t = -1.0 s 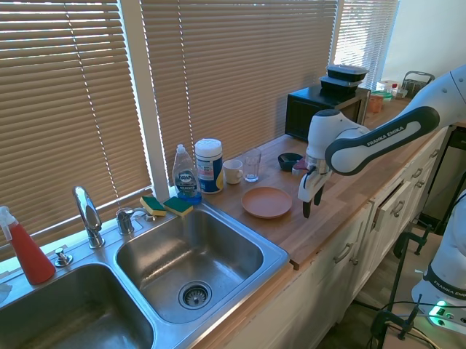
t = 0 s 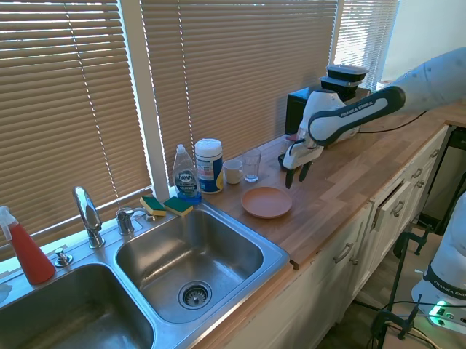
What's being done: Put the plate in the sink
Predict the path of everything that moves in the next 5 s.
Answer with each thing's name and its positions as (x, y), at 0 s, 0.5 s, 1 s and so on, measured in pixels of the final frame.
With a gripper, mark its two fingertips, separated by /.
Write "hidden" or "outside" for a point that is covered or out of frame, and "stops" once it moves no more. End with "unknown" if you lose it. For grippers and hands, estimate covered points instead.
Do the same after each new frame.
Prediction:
orange plate: (267, 202) (267, 202) (267, 202) (266, 202) (263, 204) (260, 206) (254, 203) (220, 222) (194, 247) (183, 276) (183, 284)
robot gripper: (288, 188)/(301, 182) (276, 193)/(289, 190) (270, 196)/(283, 192) (269, 197)/(281, 192) (271, 198)/(278, 195) (273, 198)/(275, 197) (267, 193)/(269, 192) (235, 207)/(238, 205) (209, 230)/(211, 228) (198, 258)/(200, 256) (197, 263)/(199, 261)

